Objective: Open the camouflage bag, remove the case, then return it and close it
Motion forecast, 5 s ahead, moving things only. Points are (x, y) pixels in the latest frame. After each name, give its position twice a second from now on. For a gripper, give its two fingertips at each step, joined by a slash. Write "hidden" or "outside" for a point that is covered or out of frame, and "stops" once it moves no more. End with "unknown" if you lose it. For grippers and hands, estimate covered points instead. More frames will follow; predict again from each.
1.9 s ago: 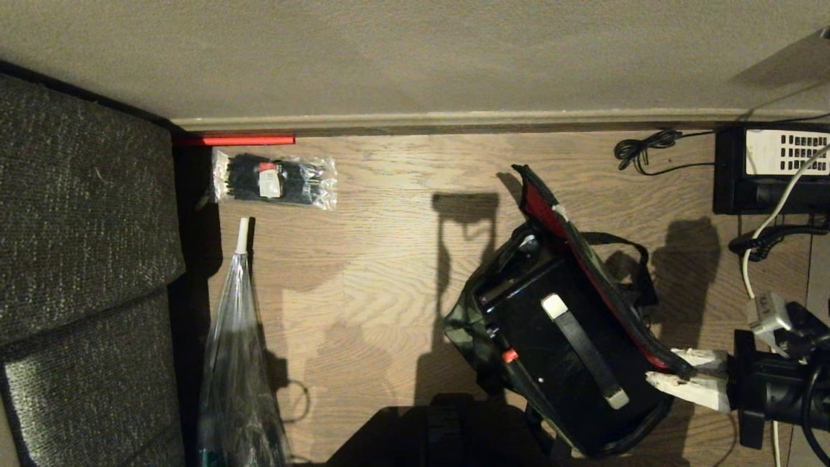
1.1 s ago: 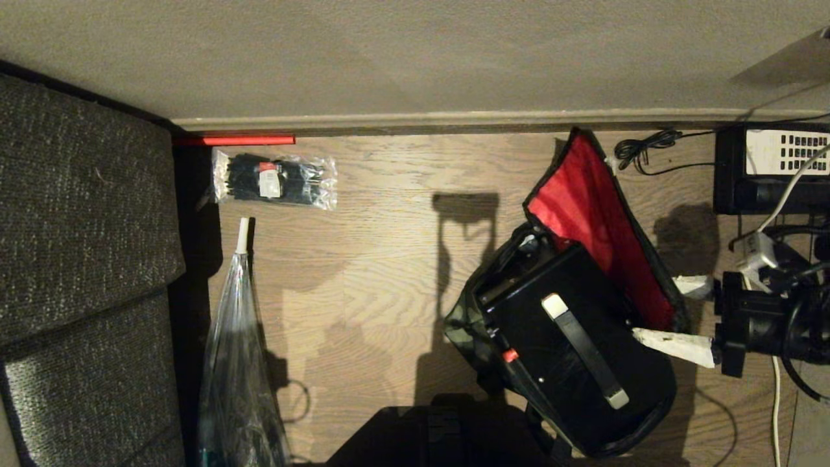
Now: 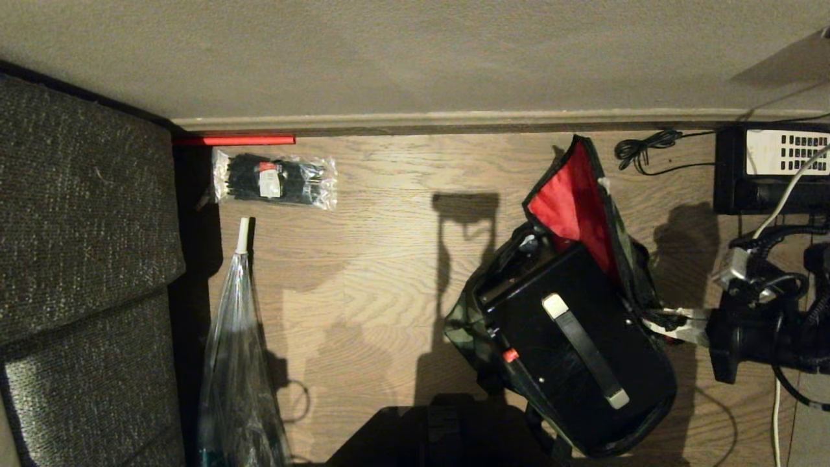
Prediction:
camouflage bag: (568, 306) (569, 328) (570, 336) (570, 343) (571, 350) stops
black case with handle: (576, 349) (578, 354) (581, 363) (584, 373) (587, 383) stops
robot's right gripper: (646, 311)/(647, 308) (676, 360)/(678, 358) (683, 399)/(684, 396) (665, 454)/(672, 414) outside/(644, 414) (585, 427)/(593, 367) (539, 368)/(564, 332) (568, 325)/(576, 317) (657, 326)/(658, 325) (768, 442)/(769, 442) outside

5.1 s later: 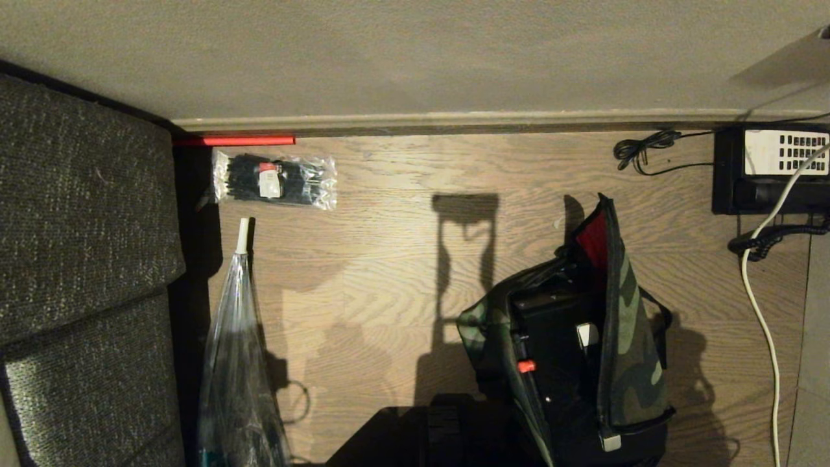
camouflage bag: (571, 350) (569, 351) (563, 356) (556, 361) (549, 371) (545, 380) (541, 389) (538, 399) (537, 409) (535, 420) (532, 431)
black case with handle: (586, 381) (585, 382) (576, 383) (567, 385) (559, 391) (552, 397) (546, 405) (542, 416) (538, 427) (536, 437) (534, 446)

